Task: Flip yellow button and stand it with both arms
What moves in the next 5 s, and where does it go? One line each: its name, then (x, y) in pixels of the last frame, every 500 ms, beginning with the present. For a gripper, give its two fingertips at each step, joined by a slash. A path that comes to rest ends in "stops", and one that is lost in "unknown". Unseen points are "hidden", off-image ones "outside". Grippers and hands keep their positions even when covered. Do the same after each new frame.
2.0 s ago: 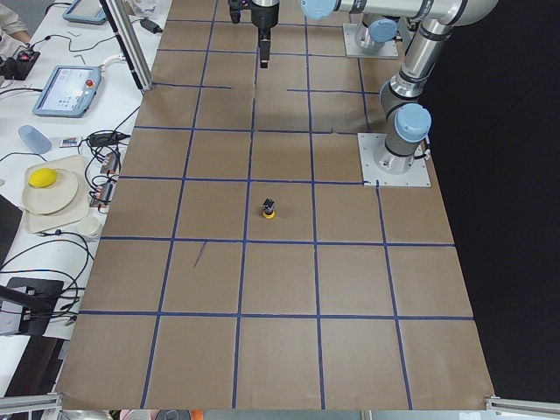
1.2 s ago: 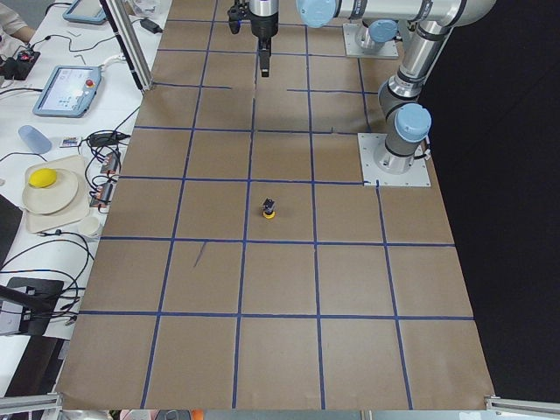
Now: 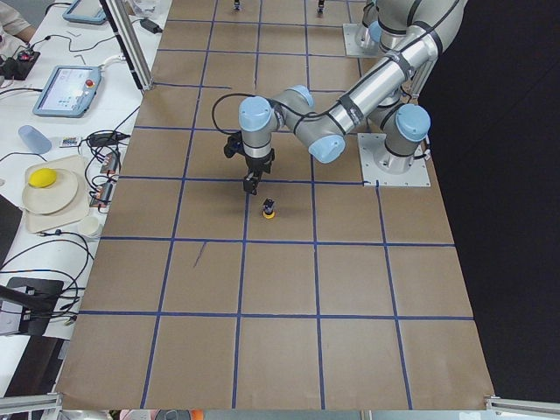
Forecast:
yellow push button with black body: (269, 208) (269, 208) (269, 208) (267, 200) (262, 179) (257, 158) hidden hidden hidden hidden hidden
left gripper: (248, 193)/(255, 186) (252, 202)/(260, 194) (256, 210)/(265, 202) (257, 207)/(267, 199) (252, 185)/(262, 178) (248, 160)/(258, 155) (247, 93)/(252, 91) outside outside outside outside

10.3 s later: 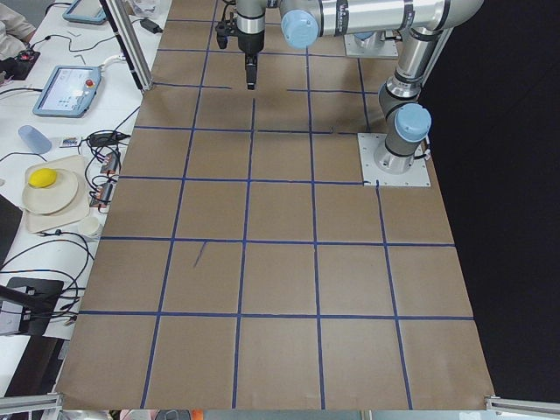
left gripper: (251, 89)/(252, 84) (256, 84)/(257, 78) (261, 78)/(262, 73) (266, 72)/(266, 67) (267, 71)/(267, 66) (268, 70)/(268, 65) stops

